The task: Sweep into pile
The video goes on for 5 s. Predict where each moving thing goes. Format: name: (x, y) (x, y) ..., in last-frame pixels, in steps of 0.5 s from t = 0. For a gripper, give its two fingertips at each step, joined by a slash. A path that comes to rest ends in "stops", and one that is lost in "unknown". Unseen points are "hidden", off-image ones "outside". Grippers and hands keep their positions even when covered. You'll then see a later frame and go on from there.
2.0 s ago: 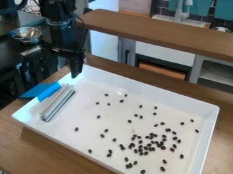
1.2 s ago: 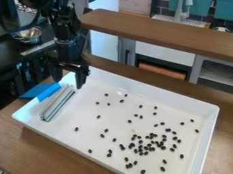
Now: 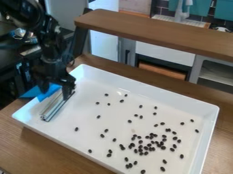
silver metal bar: (58, 103) (57, 103) (55, 102) (58, 109) (67, 118) (75, 123) (92, 132) (110, 141) (133, 152) (160, 163) (147, 147)
black beans: (144, 138) (143, 138) (141, 137) (141, 137) (141, 137) (143, 138) (144, 138) (146, 139) (154, 143) (169, 148) (171, 148)
black robot gripper: (44, 93)/(66, 100) (44, 96)/(64, 103) (42, 104)/(61, 109) (46, 112)/(58, 117) (54, 121)/(65, 126) (63, 127)/(73, 132) (81, 136)/(92, 142) (100, 145)/(112, 152) (123, 157)/(136, 163) (148, 169)/(163, 173) (137, 152)/(152, 155)

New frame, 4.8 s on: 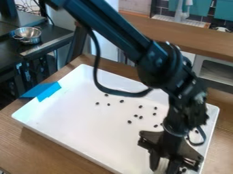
silver metal bar: (164, 165) (122, 121) (92, 93) (83, 89) (90, 94) (97, 98) (105, 103) (118, 109) (130, 115) (138, 115) (126, 100)
black robot gripper: (153, 171)/(169, 173) (112, 123)/(126, 127) (81, 93)/(93, 97) (72, 91)/(82, 95) (79, 96)/(89, 99) (86, 100)/(96, 104) (95, 105)/(106, 109) (108, 111)/(119, 115) (121, 116)/(132, 121) (129, 116)/(140, 122) (115, 100)/(127, 105)

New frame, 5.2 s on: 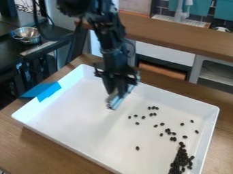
silver metal bar: (121, 94) (106, 89) (99, 93) (108, 98) (117, 103) (127, 107) (149, 121) (173, 133) (178, 134) (147, 122) (126, 123)
black beans: (174, 148) (174, 148) (174, 148) (174, 148) (175, 148) (175, 148) (177, 149) (182, 150) stops
black robot gripper: (110, 94)/(122, 98) (95, 90)/(106, 93) (88, 96)/(98, 100) (98, 100)/(108, 105) (108, 105)/(117, 110) (117, 110)/(127, 115) (141, 123)/(151, 129) (164, 134)/(177, 141) (170, 136)/(182, 143) (137, 123)/(149, 128) (117, 125)/(128, 131)

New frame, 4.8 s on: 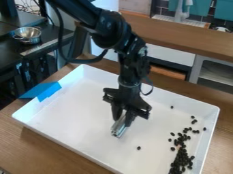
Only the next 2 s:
silver metal bar: (125, 119) (128, 128) (136, 128) (152, 131) (175, 136)
black robot gripper: (116, 121)/(127, 126) (119, 129)/(131, 135) (128, 131)/(140, 136) (144, 134)/(157, 140) (165, 138)/(179, 144)

